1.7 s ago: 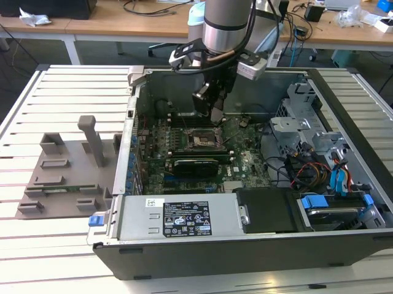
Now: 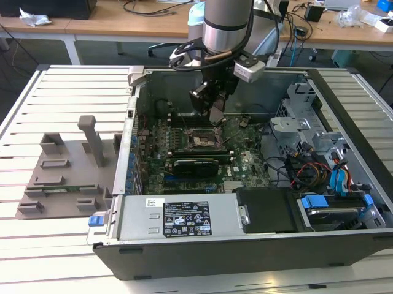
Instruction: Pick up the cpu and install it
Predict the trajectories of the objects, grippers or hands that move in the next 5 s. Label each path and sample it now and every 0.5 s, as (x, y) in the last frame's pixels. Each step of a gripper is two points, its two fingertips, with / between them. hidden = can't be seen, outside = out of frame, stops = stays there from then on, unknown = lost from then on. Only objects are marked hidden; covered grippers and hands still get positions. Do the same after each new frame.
gripper: (206, 121)/(219, 112) (207, 122)/(217, 112) (208, 123)/(216, 112) (209, 124)/(215, 112) (210, 124)/(215, 112) stops

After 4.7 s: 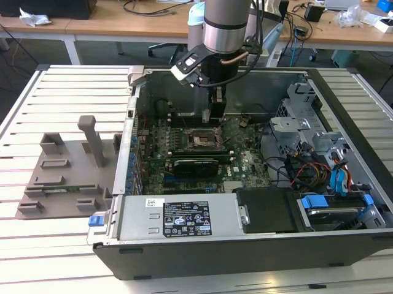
square silver CPU: (212, 115) (211, 118) (210, 120) (210, 121) (209, 122) (209, 124) (208, 126) (207, 130) (206, 133) (206, 135) (205, 136)
gripper: (213, 124)/(212, 112) (211, 127)/(210, 115) (211, 129)/(209, 116) (212, 129)/(209, 116) (211, 131)/(209, 118) (210, 132)/(208, 119) (210, 134)/(207, 121) (208, 137)/(206, 124) (206, 142)/(204, 129) (205, 144)/(203, 131) (205, 146)/(203, 133)

